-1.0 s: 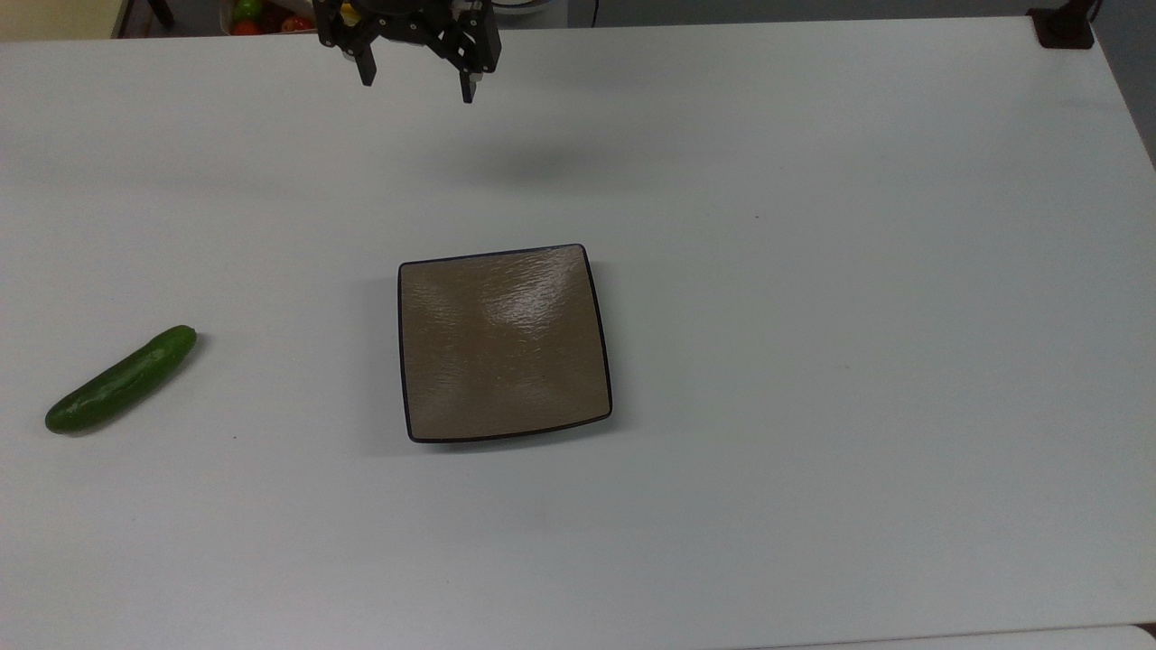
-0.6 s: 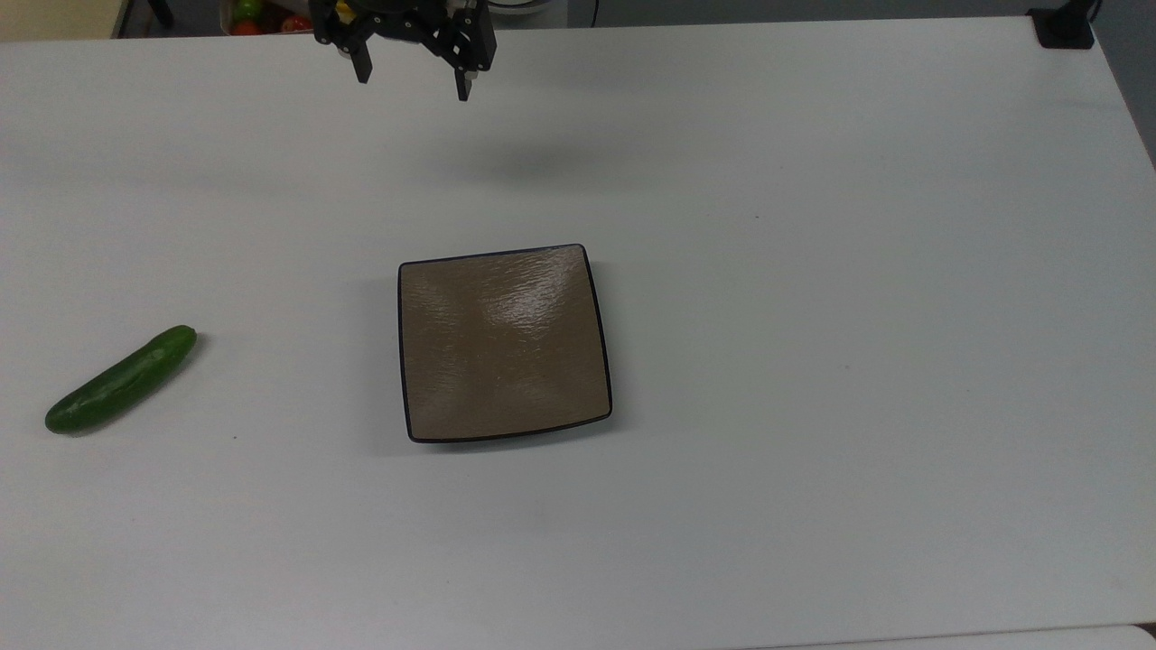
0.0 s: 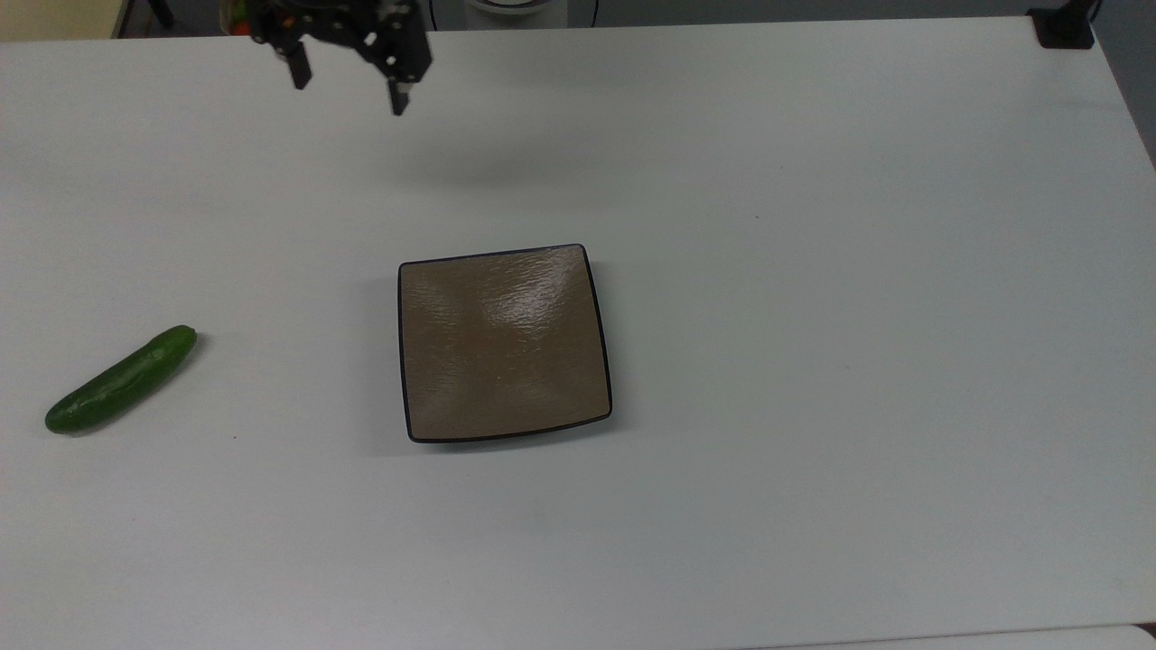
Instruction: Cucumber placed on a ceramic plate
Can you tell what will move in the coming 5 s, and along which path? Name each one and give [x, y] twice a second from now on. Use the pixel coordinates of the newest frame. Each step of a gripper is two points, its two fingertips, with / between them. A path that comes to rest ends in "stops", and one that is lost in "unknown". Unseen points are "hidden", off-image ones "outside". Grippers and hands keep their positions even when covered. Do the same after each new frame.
green cucumber: [123, 381] [123, 381] [123, 381] [123, 381] [123, 381] [122, 382] [135, 377] [199, 341] [383, 300] [526, 309] [517, 332]
gripper: [311, 85]/[400, 107] [167, 166]/[230, 211] [125, 286]/[168, 337] [137, 342]/[179, 394] [119, 341]/[161, 392] [124, 355]/[165, 401] [128, 374]/[147, 399] [141, 341]/[163, 368] [386, 283]/[420, 306] [485, 279]/[538, 308] [469, 264]/[540, 305]

